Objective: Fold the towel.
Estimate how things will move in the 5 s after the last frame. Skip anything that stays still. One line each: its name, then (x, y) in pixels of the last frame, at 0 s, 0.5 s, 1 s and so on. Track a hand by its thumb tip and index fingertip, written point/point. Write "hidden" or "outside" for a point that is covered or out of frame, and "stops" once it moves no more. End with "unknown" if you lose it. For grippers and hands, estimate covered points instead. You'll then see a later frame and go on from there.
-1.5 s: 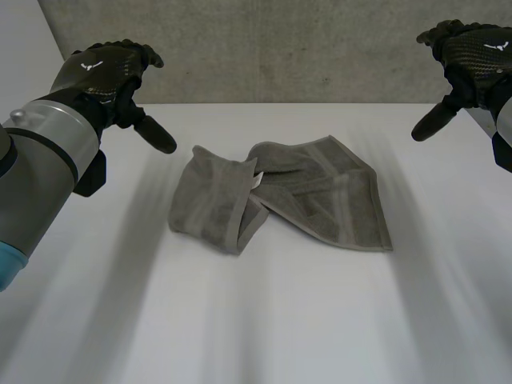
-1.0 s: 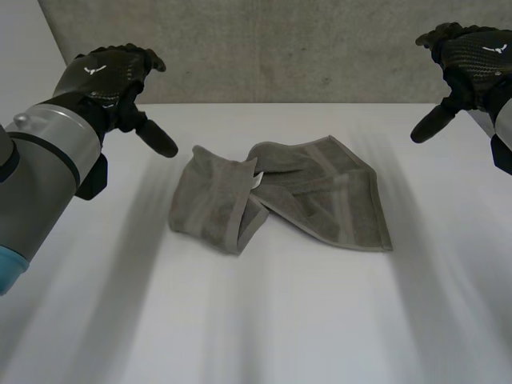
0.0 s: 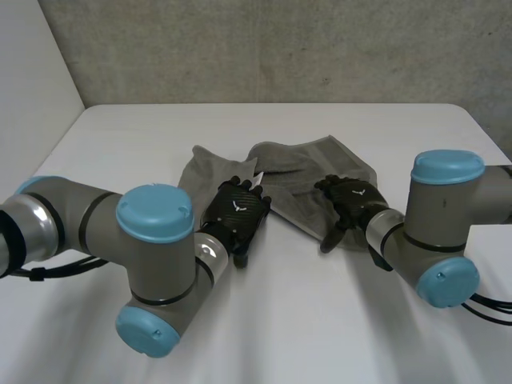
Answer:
gray towel: (282, 196) (282, 198) (283, 199) (290, 145) (308, 6) (291, 158) (284, 218) (284, 218) (285, 218) (286, 202) (278, 211)
left hand: (241, 264)/(268, 201) (209, 226)/(230, 168) (177, 188)/(192, 136) (158, 165)/(170, 116) outside (152, 230)/(163, 162) (170, 233)/(190, 159) (187, 238)/(212, 169) (195, 220)/(217, 178) (164, 184)/(176, 147) (152, 226)/(165, 170)
right hand: (325, 248)/(317, 186) (351, 223)/(338, 176) (378, 198)/(360, 166) (399, 136)/(378, 115) (412, 18)/(392, 2) (379, 196)/(337, 144) (368, 279)/(328, 201) (372, 295)/(348, 210) (371, 304)/(351, 236) (391, 249)/(377, 212) (387, 248)/(373, 218)

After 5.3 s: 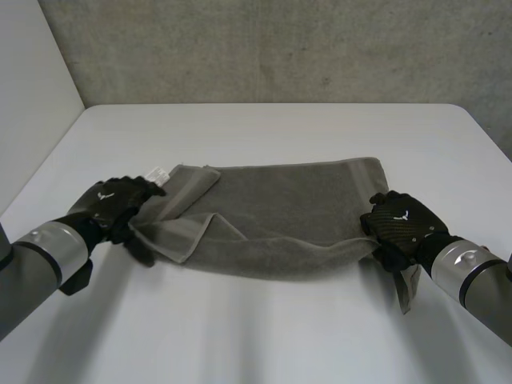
gray towel: (272, 221) (272, 222) (272, 222) (268, 223) (265, 224) (265, 224) (264, 225) (265, 224) (267, 203) (264, 119) (261, 35)
left hand: (150, 263)/(164, 194) (182, 290)/(201, 222) (186, 256)/(197, 214) (138, 262)/(148, 204) (116, 274)/(127, 206) (130, 297)/(146, 228) (136, 313)/(156, 244) (113, 294)/(134, 233) (117, 237)/(134, 197) (110, 152)/(128, 120) (103, 66)/(122, 43)
right hand: (380, 257)/(365, 229) (379, 262)/(364, 235) (379, 265)/(364, 238) (379, 265)/(364, 238) (379, 265)/(365, 238) (379, 267)/(364, 239) (378, 268)/(363, 240) (378, 268)/(363, 239) (383, 247)/(369, 219) (381, 168)/(364, 140) (378, 89)/(360, 61)

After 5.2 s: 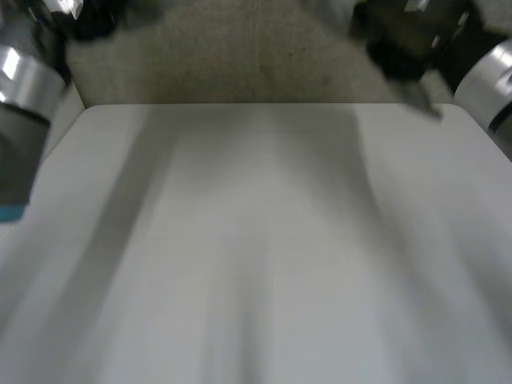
gray towel: (260, 2) (264, 119) (268, 214) (267, 217) (266, 218) (266, 218) (266, 218) (272, 220) (274, 217) (275, 216) (276, 145)
left hand: (100, 32)/(119, 12) (120, 147)/(140, 98) (137, 250)/(160, 177) (147, 306)/(176, 229) (147, 314)/(175, 245) (147, 292)/(172, 242) (143, 304)/(169, 252) (135, 279)/(156, 236) (112, 256)/(131, 213) (107, 249)/(121, 214) (102, 246)/(118, 223)
right hand: (378, 58)/(358, 29) (373, 169)/(340, 137) (371, 267)/(329, 225) (378, 311)/(342, 231) (370, 318)/(351, 232) (361, 327)/(346, 247) (359, 330)/(345, 252) (371, 304)/(359, 263) (383, 324)/(369, 266) (427, 287)/(404, 258) (472, 248)/(440, 219)

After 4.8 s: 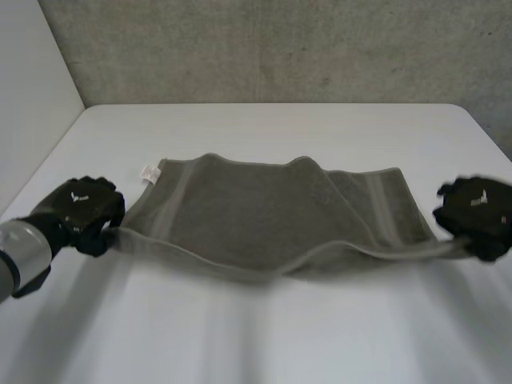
gray towel: (277, 217) (276, 38) (276, 169) (277, 200) (284, 222) (285, 215) (287, 209) (286, 202) (286, 200) (286, 202) (302, 205)
left hand: (102, 246)/(118, 223) outside (123, 168)/(128, 153) (111, 205)/(115, 192) (86, 203)/(90, 191) (114, 189)/(118, 172) (142, 174)/(146, 153) (145, 169)/(149, 146) (140, 163)/(141, 122) (141, 193)/(145, 129) (150, 248)/(161, 186)
right hand: (472, 248)/(440, 219) outside (417, 193)/(394, 167) (445, 232)/(419, 206) (482, 253)/(450, 230) (452, 222)/(427, 199) (421, 192)/(404, 168) (413, 181)/(399, 155) (423, 169)/(409, 126) (436, 194)/(418, 129) (446, 226)/(424, 170)

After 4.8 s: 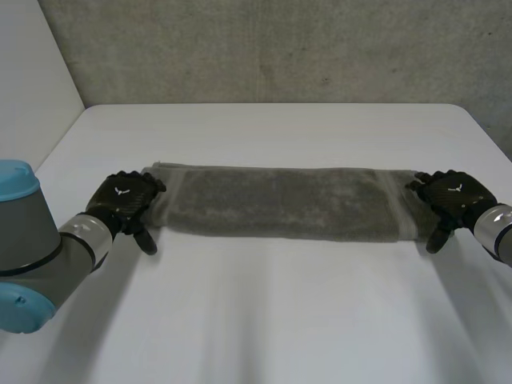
gray towel: (286, 202) (327, 208) (351, 213) (312, 215) (306, 215) (307, 215) (326, 224) (369, 247) (356, 248) (344, 248) (337, 249)
left hand: (152, 250)/(164, 189) (146, 244)/(156, 182) (141, 238)/(150, 175) (147, 229)/(155, 164) (195, 216)/(204, 150) (260, 231)/(264, 168) (243, 221)/(239, 156) (235, 222)/(235, 153) (249, 222)/(251, 150) (263, 222)/(267, 147) (271, 222)/(277, 146)
right hand: (431, 249)/(408, 186) (468, 192)/(447, 146) (450, 157)/(429, 125) (261, 199)/(227, 163) (286, 214)/(241, 154) (359, 250)/(338, 200) (392, 253)/(373, 226) (447, 251)/(419, 222) (422, 246)/(396, 197) (397, 241)/(374, 171) (382, 238)/(360, 156)

